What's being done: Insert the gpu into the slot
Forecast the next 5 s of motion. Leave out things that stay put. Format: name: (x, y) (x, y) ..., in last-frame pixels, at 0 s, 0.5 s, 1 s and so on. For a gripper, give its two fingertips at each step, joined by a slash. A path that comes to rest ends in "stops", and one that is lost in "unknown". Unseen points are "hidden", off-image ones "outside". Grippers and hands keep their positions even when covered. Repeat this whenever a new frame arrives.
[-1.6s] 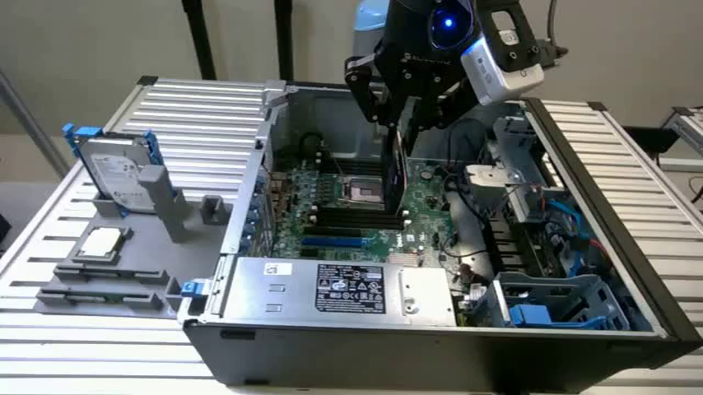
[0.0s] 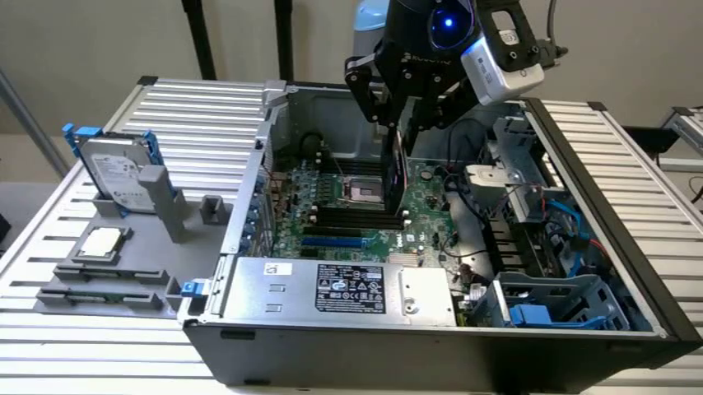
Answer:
graphics card: (394, 161) (394, 161) (394, 161) (393, 160) (393, 161) (391, 161) (389, 161) (387, 161) (384, 160) (381, 160) (378, 160)

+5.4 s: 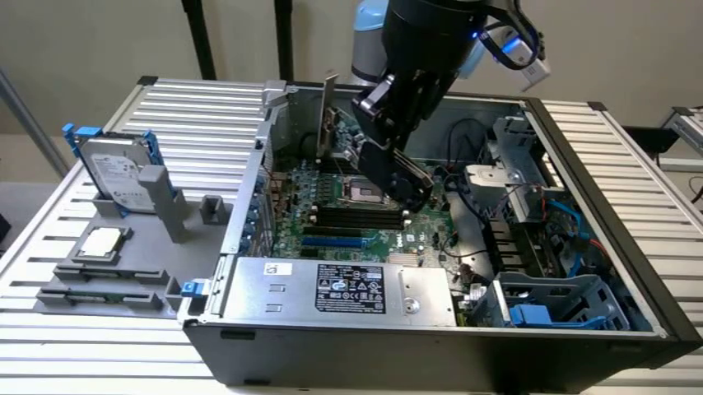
graphics card: (376, 160) (374, 161) (373, 162) (371, 163) (370, 164) (368, 165) (368, 166) (367, 166) (367, 167) (362, 173) (353, 179)
gripper: (390, 151)/(381, 157) (389, 152)/(381, 158) (388, 153)/(381, 161) (387, 155)/(381, 163) (386, 156)/(382, 165) (386, 157)/(382, 166) (385, 156)/(382, 165) (384, 154)/(382, 163) (385, 154)/(384, 164) (381, 159)/(381, 169) (369, 164)/(368, 174)

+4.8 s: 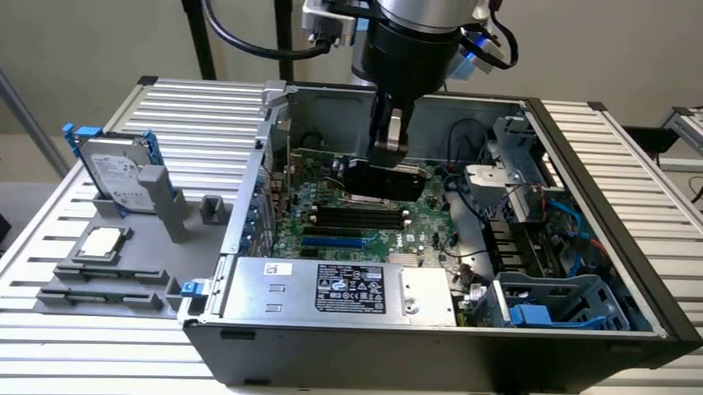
graphics card: (356, 177) (349, 181) (344, 186) (341, 190) (338, 194) (335, 199) (333, 204) (331, 208) (330, 211) stops
gripper: (373, 162)/(373, 172) (363, 168)/(362, 178) (361, 173)/(360, 183) (358, 179)/(358, 189) (356, 184)/(355, 194) (352, 189)/(352, 199) (349, 194)/(348, 204) (348, 198)/(348, 208) (347, 202)/(347, 212) stops

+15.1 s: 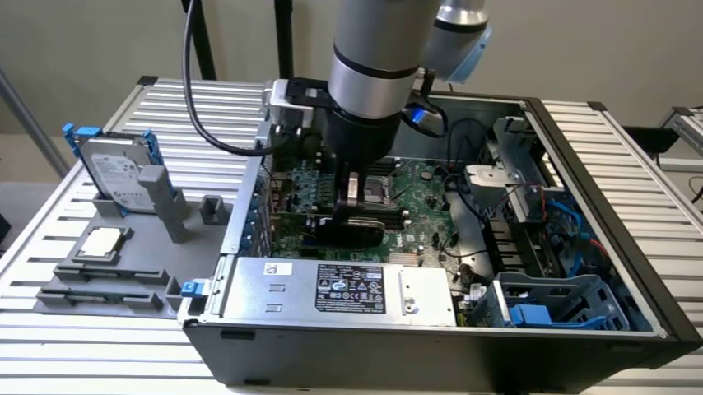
gripper: (340, 203)/(340, 217) (339, 202)/(339, 209) (333, 205)/(333, 205) (323, 206)/(323, 206) (315, 206)/(315, 206) (311, 207)/(311, 208) (307, 209)/(307, 209) (304, 209)/(304, 209) (299, 209)/(299, 210) (294, 208)/(294, 209) (290, 205)/(290, 205)

